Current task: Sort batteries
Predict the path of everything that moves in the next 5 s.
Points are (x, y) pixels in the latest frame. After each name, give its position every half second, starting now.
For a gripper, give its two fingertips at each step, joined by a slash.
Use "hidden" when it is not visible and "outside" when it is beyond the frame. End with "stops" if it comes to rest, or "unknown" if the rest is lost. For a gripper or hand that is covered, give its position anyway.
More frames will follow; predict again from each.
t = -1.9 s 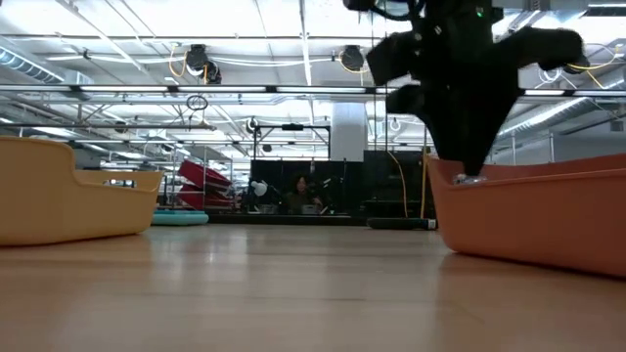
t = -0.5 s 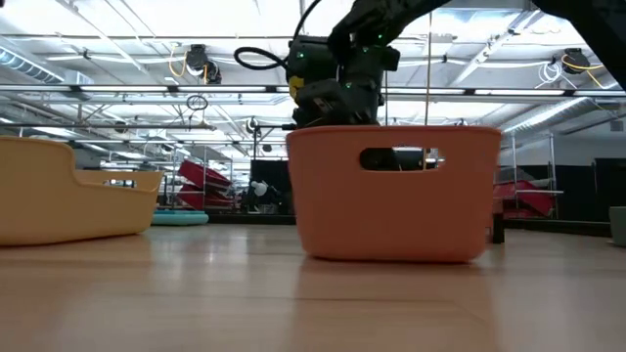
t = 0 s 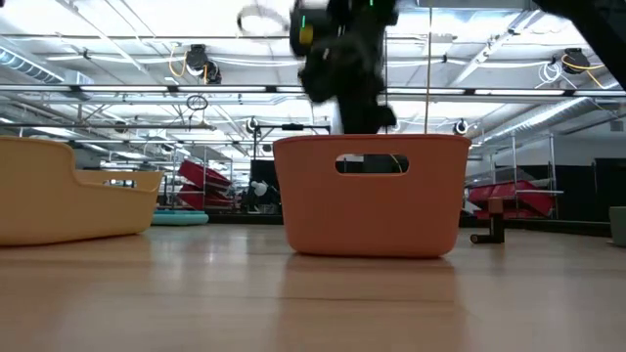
large black and copper battery: (496, 221) (496, 221) (496, 221) (496, 221) (496, 221) (496, 221) (496, 221) (496, 221) (471, 158) hidden hidden
slim cylindrical battery: (485, 239) (485, 239) (485, 239) (485, 239) (485, 239) (485, 239) (485, 239) (482, 238) (498, 240) (526, 242) (554, 244)
robot's right gripper: (347, 141)/(357, 155) (467, 78)/(461, 94) (507, 173)/(495, 174) (478, 190)/(472, 187) (471, 184)/(473, 183) (470, 188)/(475, 192) (473, 222)/(479, 221) (477, 230)/(478, 229) (439, 136)/(439, 137) (397, 84)/(396, 103) (574, 207)/(548, 206)

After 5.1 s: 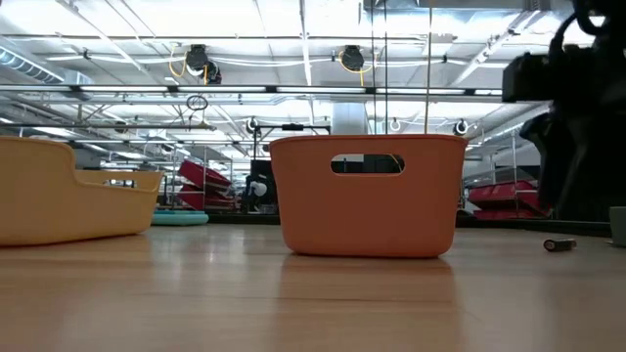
slim cylindrical battery: (560, 244) (579, 246) (542, 229) (506, 212) (404, 90) hidden hidden hidden hidden hidden hidden
robot's left gripper: outside outside outside outside outside outside outside (160, 31)/(160, 30) (147, 41)/(147, 40) (159, 50)/(159, 50) (166, 68)/(164, 65)
robot's right gripper: (567, 214)/(544, 210) (592, 257)/(566, 248) (588, 255)/(581, 254) (529, 221)/(528, 221) (419, 101)/(419, 103) (412, 37)/(411, 58) (468, 33)/(464, 41) (479, 54)/(479, 54) (489, 39)/(489, 39) (492, 31)/(492, 31) (482, 55)/(482, 55)

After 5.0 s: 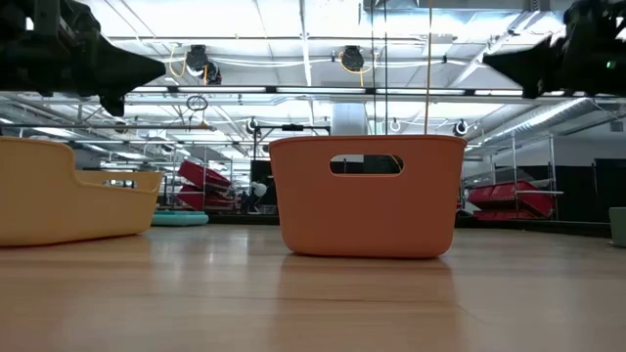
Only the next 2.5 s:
robot's left gripper: (166, 68)/(164, 65) (165, 92)/(164, 89) stops
robot's right gripper: (482, 55)/(482, 55) (476, 102)/(476, 102) stops

